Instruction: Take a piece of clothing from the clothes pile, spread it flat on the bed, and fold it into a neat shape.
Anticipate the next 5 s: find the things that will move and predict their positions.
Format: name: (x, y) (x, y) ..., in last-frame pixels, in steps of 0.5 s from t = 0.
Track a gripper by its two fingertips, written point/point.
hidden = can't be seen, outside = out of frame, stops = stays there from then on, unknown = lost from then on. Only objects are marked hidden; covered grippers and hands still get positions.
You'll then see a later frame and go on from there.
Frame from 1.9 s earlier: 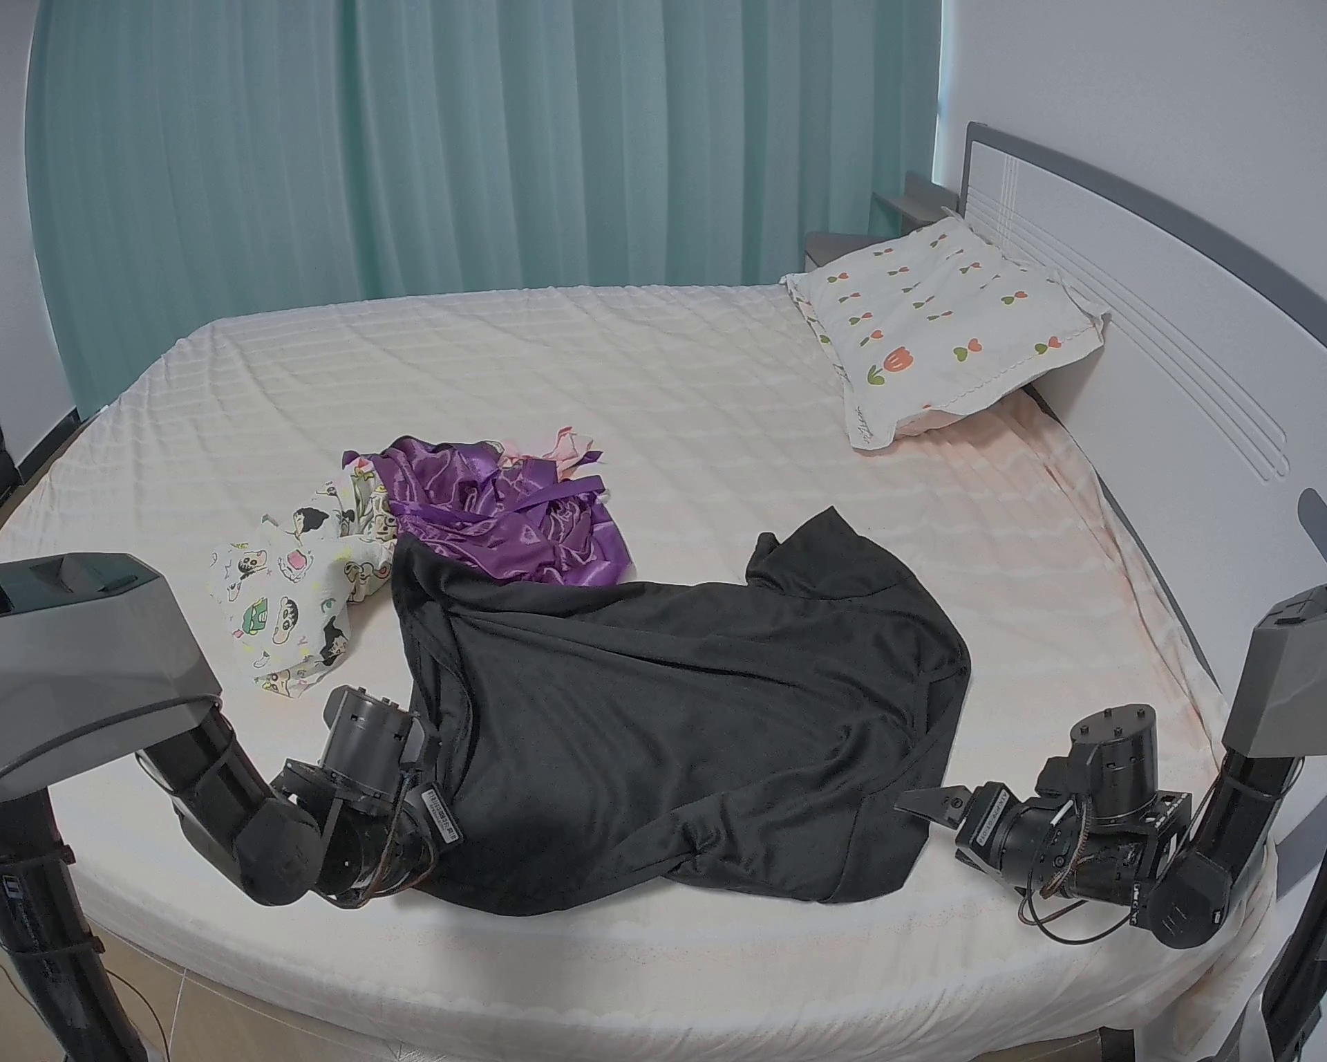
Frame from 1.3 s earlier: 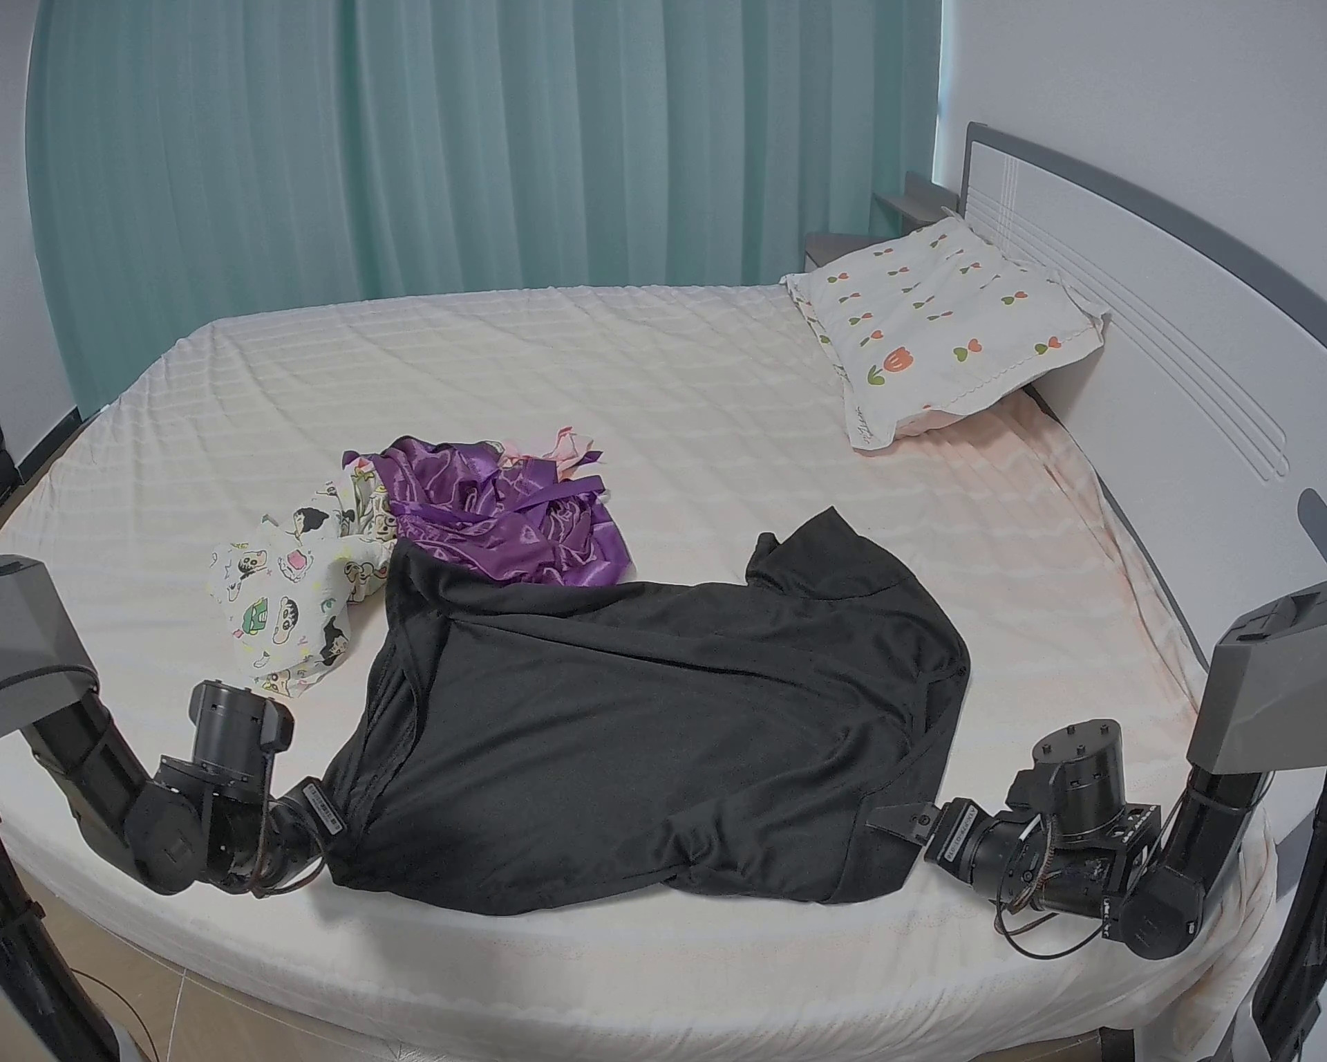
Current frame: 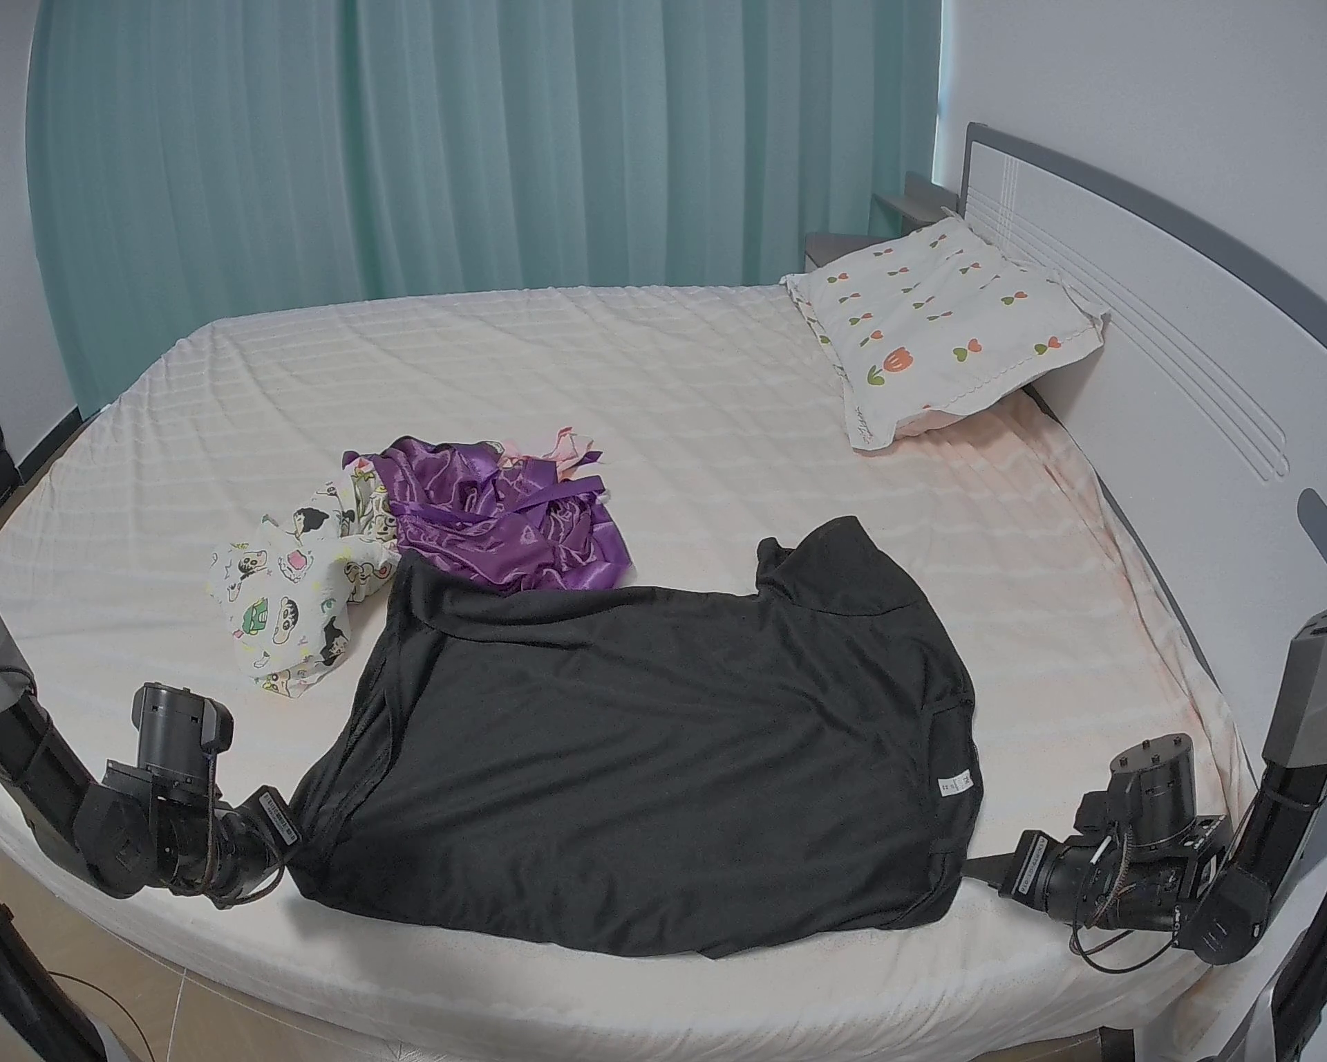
black T-shirt: (655, 751) (655, 751) (653, 749) (659, 711) (665, 698) stops
robot's left gripper: (293, 851)/(297, 848) (300, 856)/(304, 852) (299, 831)/(303, 828) (291, 749)/(294, 744) (291, 736)/(294, 730) (297, 746)/(299, 740) stops
robot's right gripper: (969, 861)/(992, 873) (938, 853)/(996, 894) (919, 811)/(935, 824) (932, 686)/(935, 690) (919, 619)/(924, 625) (917, 620)/(962, 682) (827, 735)/(892, 777) (782, 761)/(850, 795) (834, 813)/(838, 814) (858, 825)/(878, 832) (763, 777)/(837, 804)

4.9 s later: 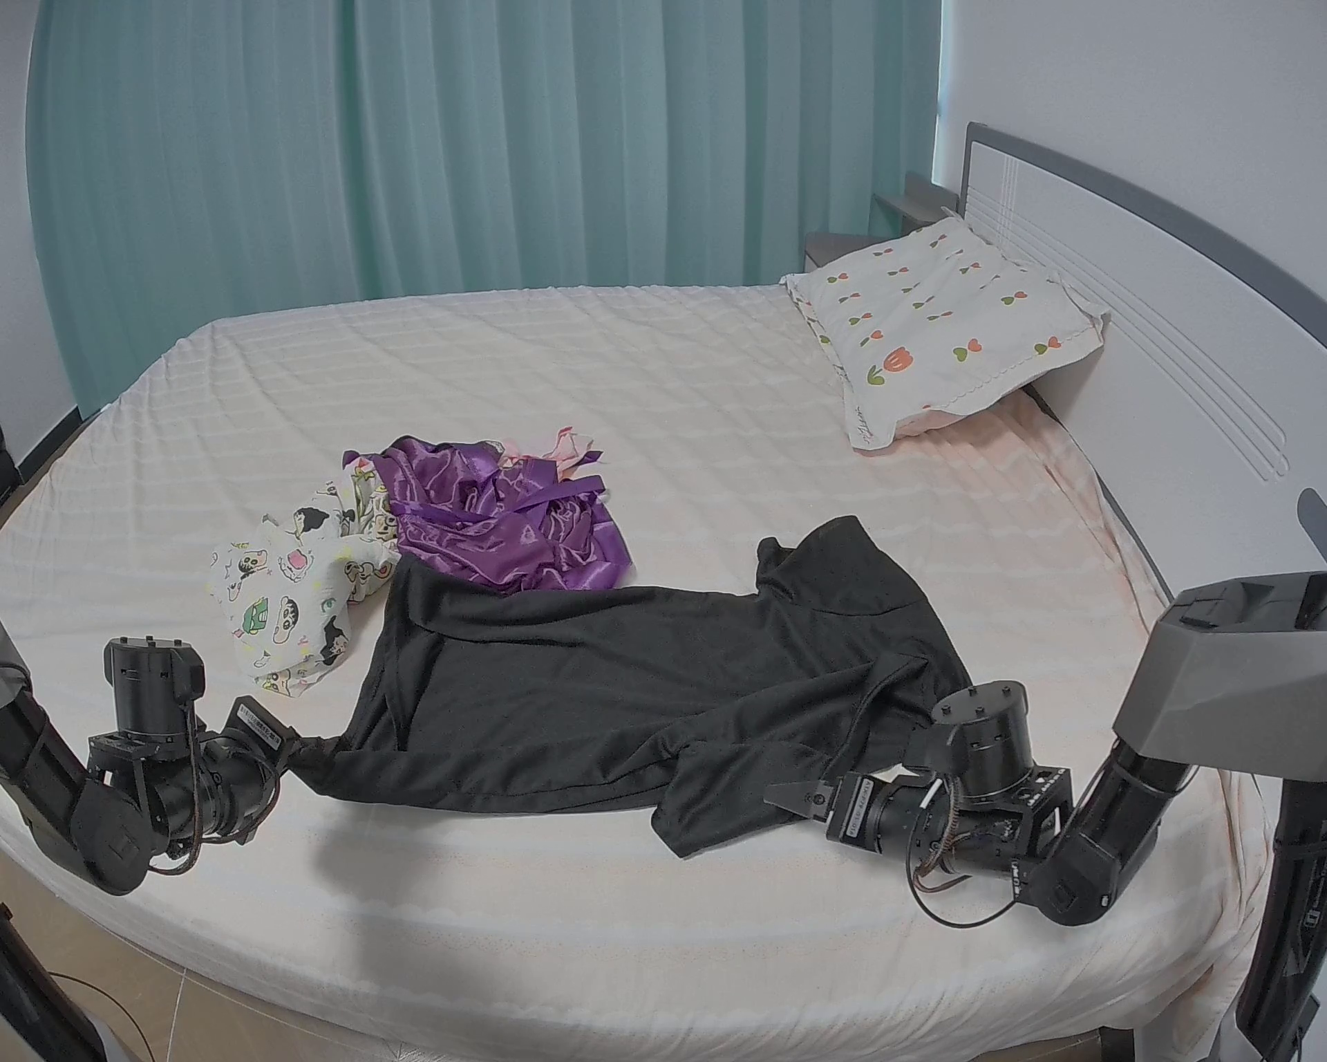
black T-shirt: (668, 693) (668, 693) (674, 724) (674, 768) (676, 780) (691, 779) (706, 778) (726, 760) (746, 737) (751, 724) (751, 722)
robot's left gripper: (296, 753)/(299, 748) (298, 756)/(300, 751) (295, 759)/(298, 755) (302, 833)/(306, 829) (275, 898)/(339, 857) (268, 874)/(344, 823) (267, 884)/(343, 835) (284, 889)/(359, 836) (304, 896)/(380, 842) (364, 872)/(432, 805) (410, 865)/(489, 809)
robot's right gripper: (774, 783)/(850, 811) (800, 796)/(805, 798) (871, 858)/(876, 859) (934, 960)/(940, 960) (884, 980)/(947, 978) (911, 858)/(983, 896) (937, 833)/(1003, 879) (937, 832)/(1004, 878) (941, 829)/(1007, 876) (948, 814)/(1012, 863) (946, 818)/(1012, 867)

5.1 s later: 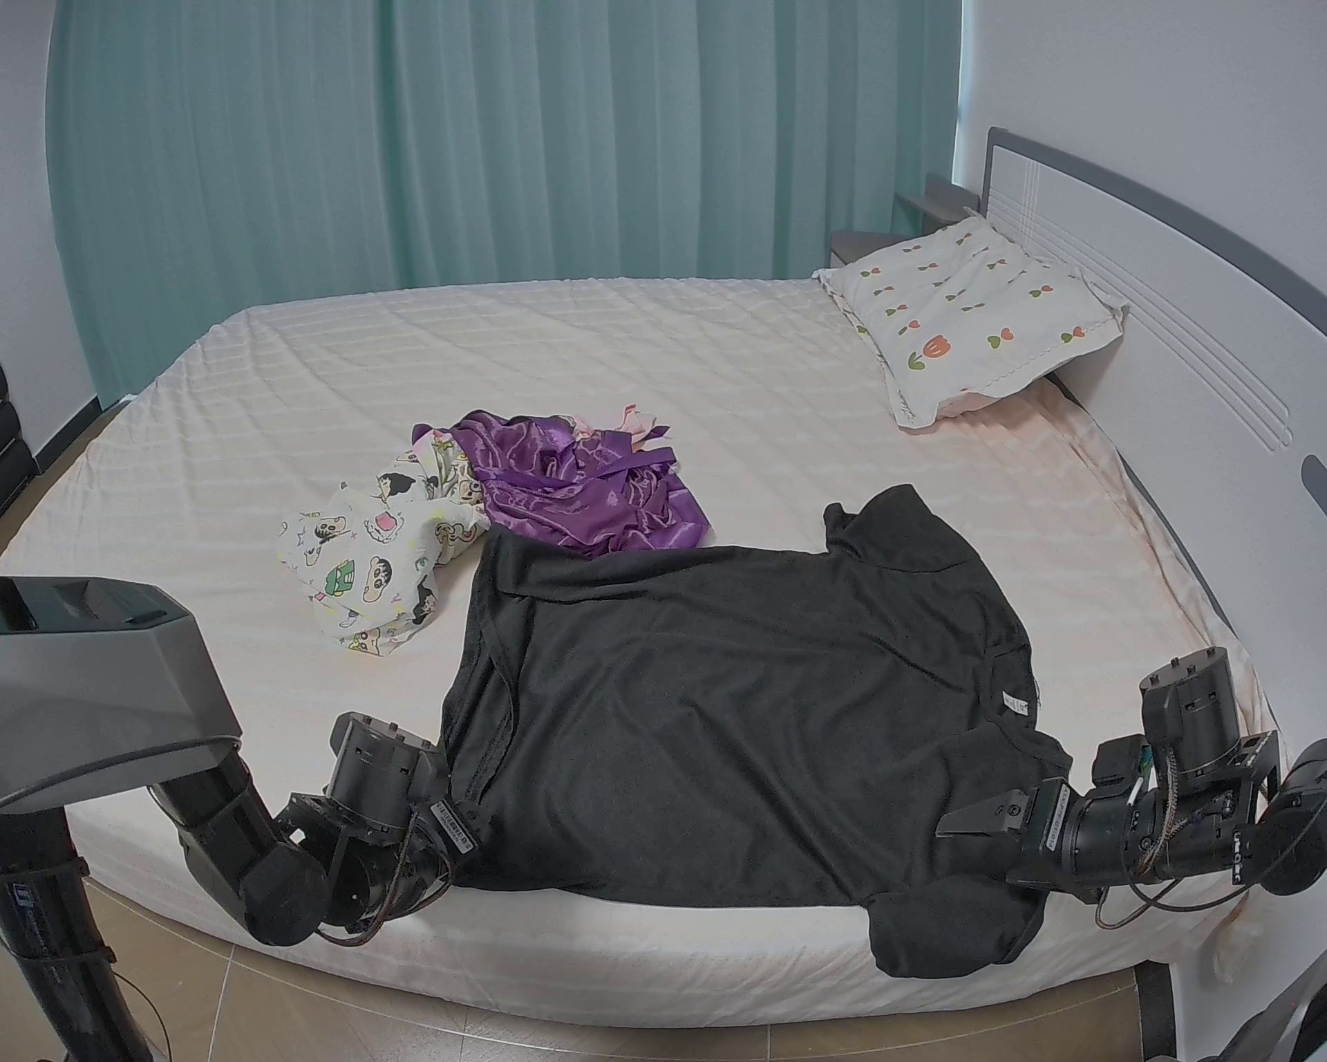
black T-shirt: (751, 722) (751, 730) (751, 734) (751, 732) (748, 713) (746, 700) (746, 700) (746, 703) (746, 712) (746, 729) (742, 755)
robot's left gripper: (416, 865)/(487, 817) (402, 872)/(408, 869) (390, 881)/(396, 876) (386, 869)/(391, 864) (366, 809)/(370, 804) (366, 803)/(369, 797) (367, 805)/(370, 799) (367, 808)/(370, 802) (368, 811)/(372, 805) (371, 839)/(375, 834) (381, 925)/(386, 921)
robot's right gripper: (945, 819)/(1011, 867) (946, 836)/(1014, 880) (986, 855)/(1057, 888) (1002, 829)/(1025, 844) (1010, 732)/(1013, 735) (972, 695)/(1002, 730) (1000, 749)/(1040, 800) (925, 836)/(979, 869) (951, 878)/(958, 881) (983, 945)/(988, 946) (1006, 989)/(1011, 990)

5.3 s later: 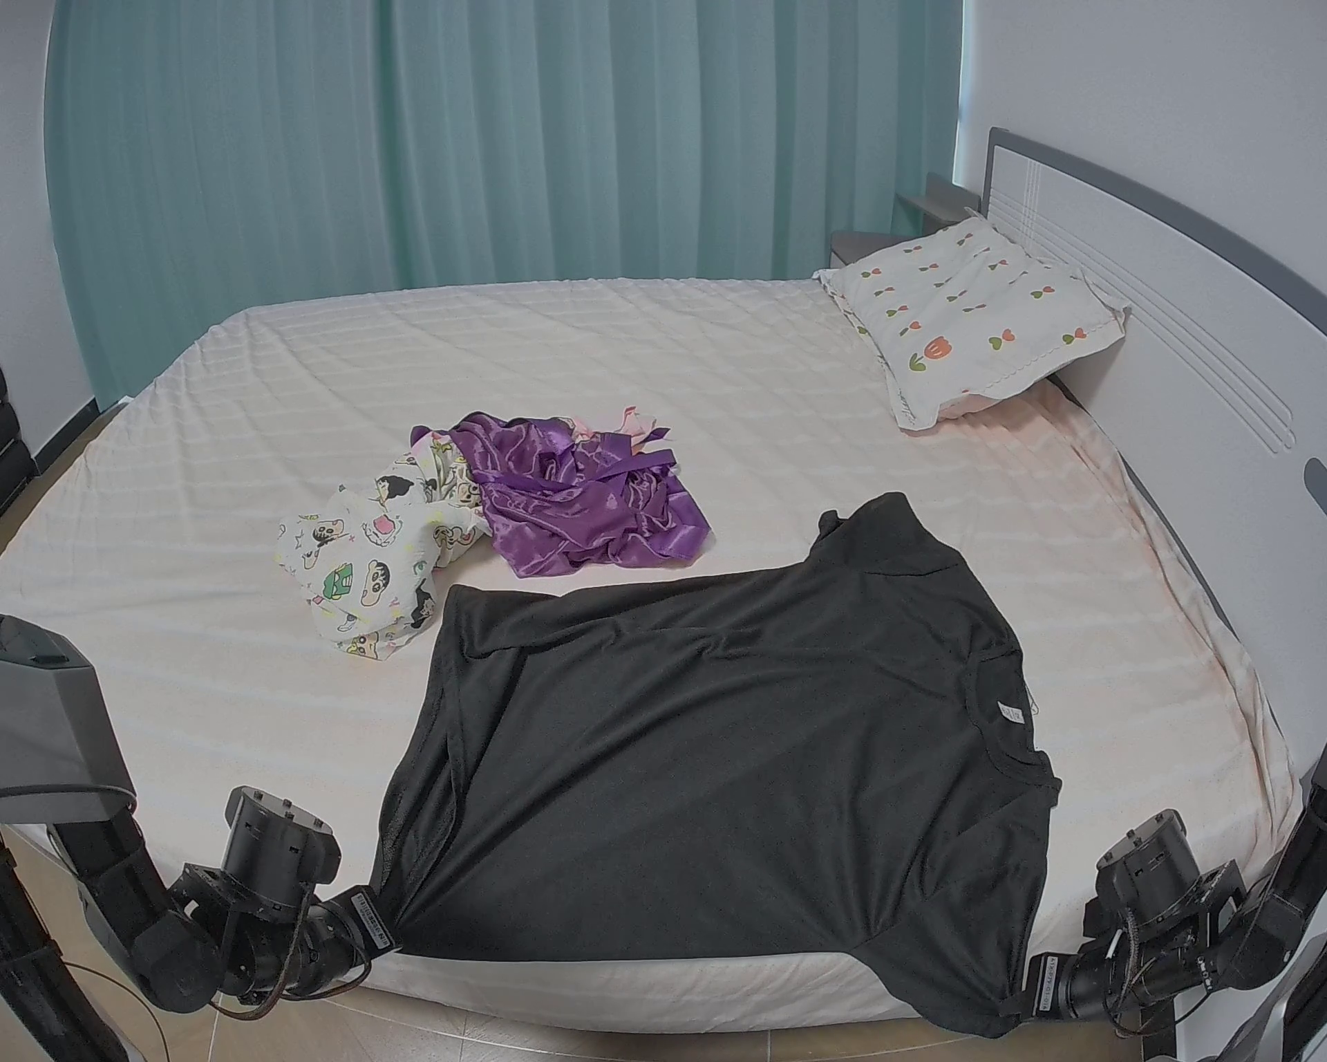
robot's left gripper: (381, 935)/(387, 932) (343, 927)/(421, 880) (309, 803)/(375, 732) (341, 756)/(400, 675) (418, 768)/(490, 699) (480, 798)/(571, 750) (493, 800)/(588, 761) (461, 800)/(562, 771) (472, 793)/(491, 789) (436, 774)/(442, 773) (433, 775)/(514, 748)
robot's right gripper: (1005, 1001)/(1010, 1001) (965, 939)/(1041, 957) (992, 714)/(1053, 768) (1000, 721)/(1058, 776) (993, 736)/(1052, 790) (988, 745)/(1048, 797) (982, 745)/(1042, 799) (981, 745)/(1041, 799) (980, 747)/(1040, 800) stops

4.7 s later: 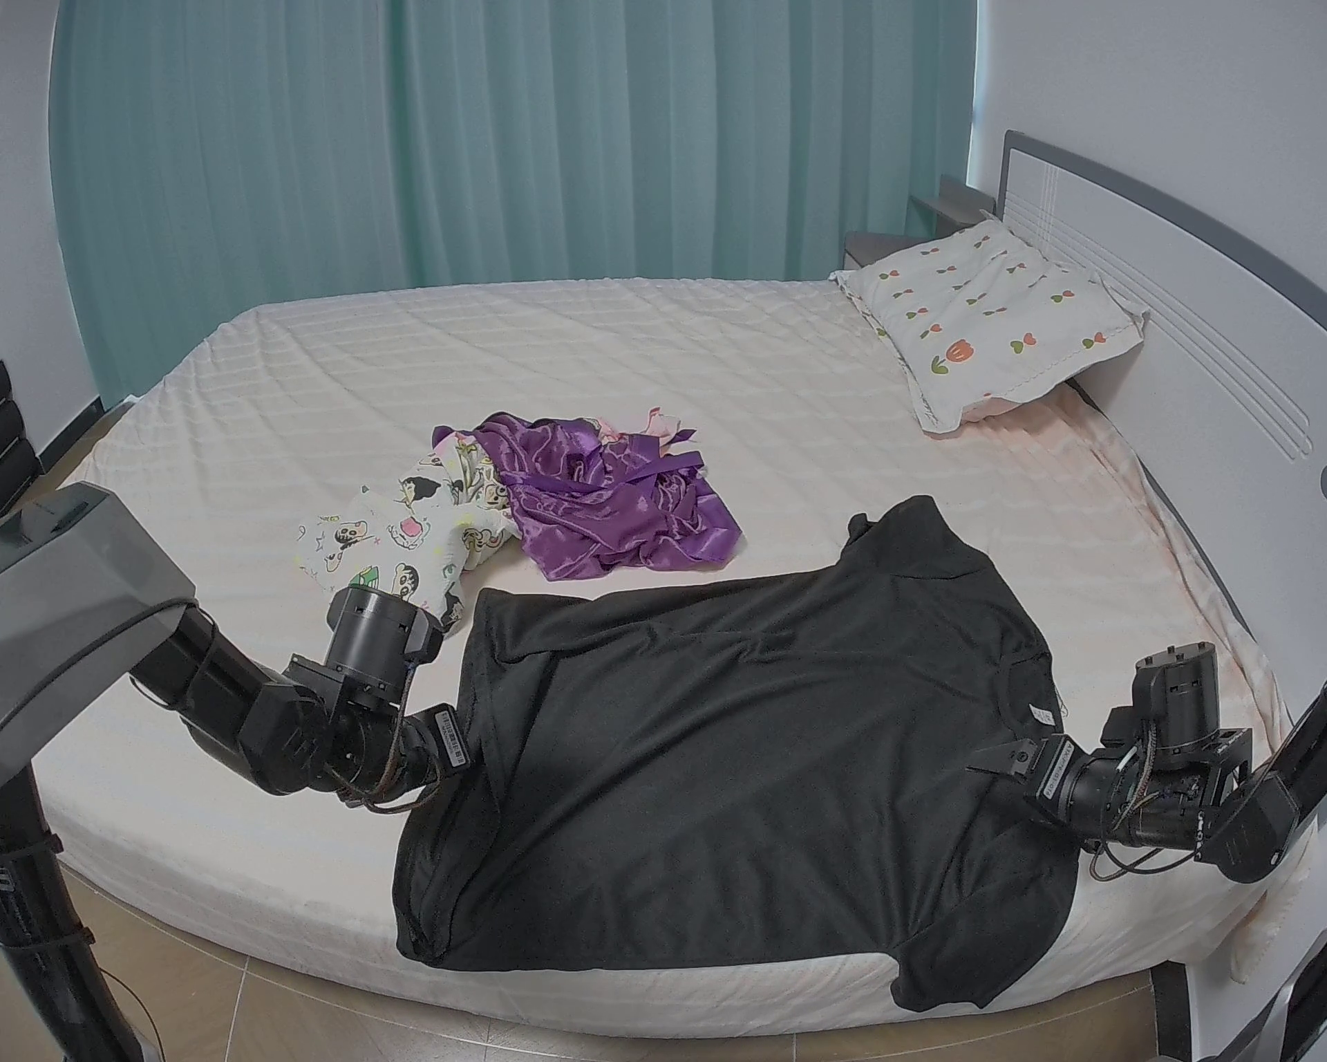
black T-shirt: (753, 776) (753, 776) (753, 776) (753, 776) (753, 776) (751, 776) (747, 774) (746, 775) (746, 776) (751, 806) (754, 831)
robot's left gripper: (433, 763)/(439, 761) (440, 781)/(542, 750) (451, 786)/(551, 759) (452, 782)/(551, 755) (476, 760)/(482, 759) (439, 734)/(444, 732) (412, 719)/(417, 716) (405, 727)/(439, 707) (404, 698)/(471, 633) (418, 676)/(474, 600) (462, 682)/(525, 619)

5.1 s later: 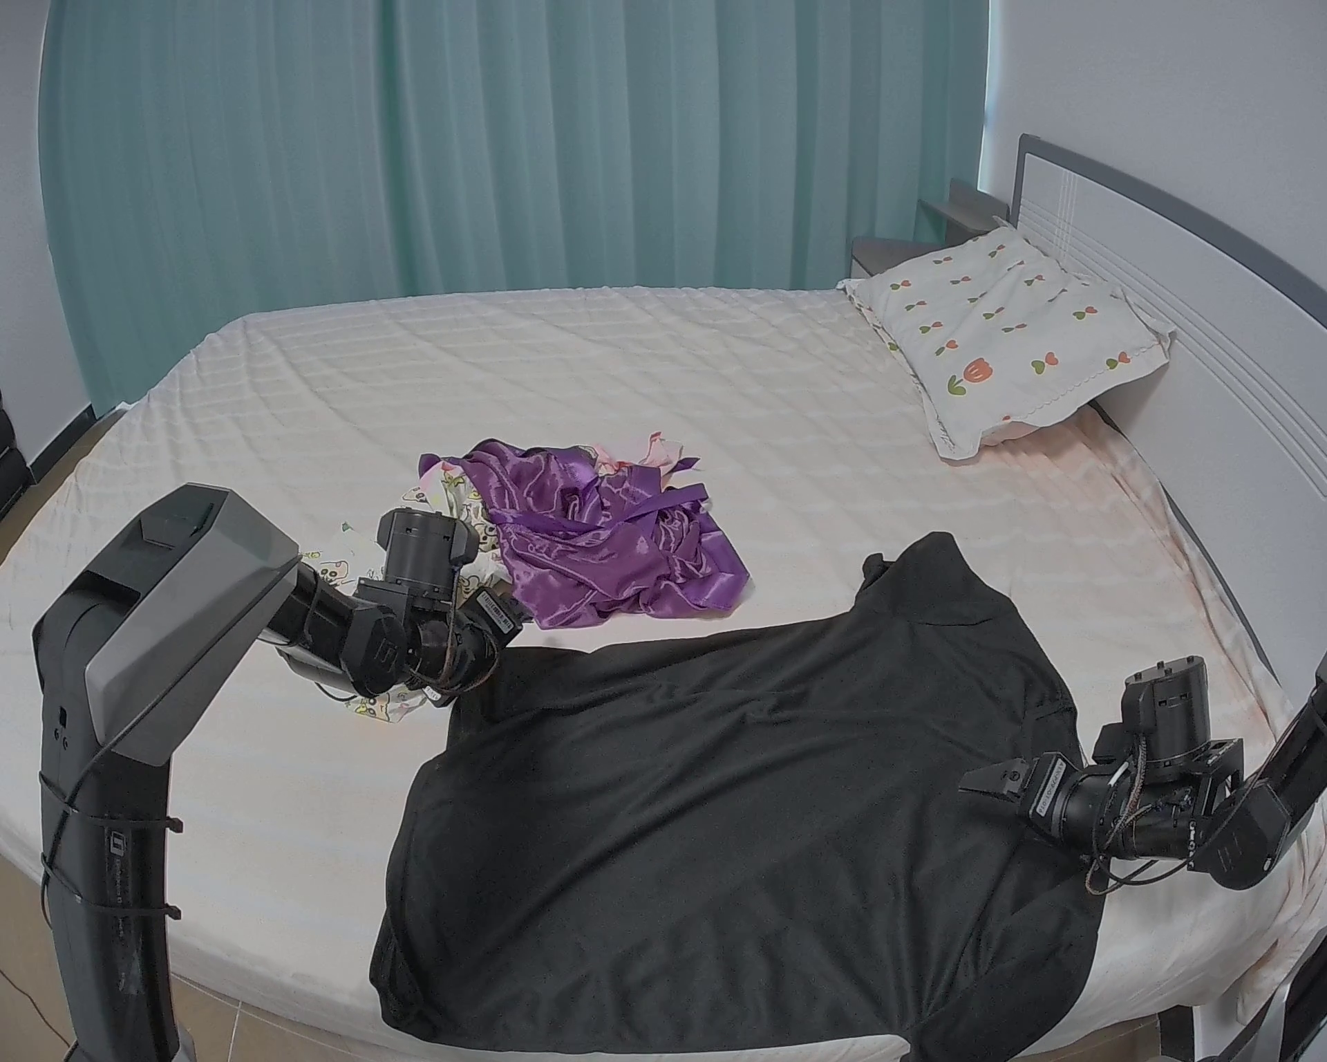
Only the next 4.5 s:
robot's left gripper: (468, 676)/(526, 618) (465, 632)/(468, 629) (444, 593)/(447, 590) (429, 614)/(453, 589) (410, 619)/(466, 555) (405, 597)/(465, 534) (383, 590)/(448, 531) (357, 666)/(418, 596) (373, 716)/(417, 630) (405, 753)/(447, 664)
robot's right gripper: (968, 776)/(1030, 825) (968, 775)/(1030, 825) (967, 767)/(1028, 817) (972, 758)/(1029, 810) (973, 747)/(1025, 806) (975, 744)/(1026, 803) (975, 743)/(1026, 803) (987, 704)/(1036, 767) (988, 599)/(1037, 657) (945, 547)/(997, 596)

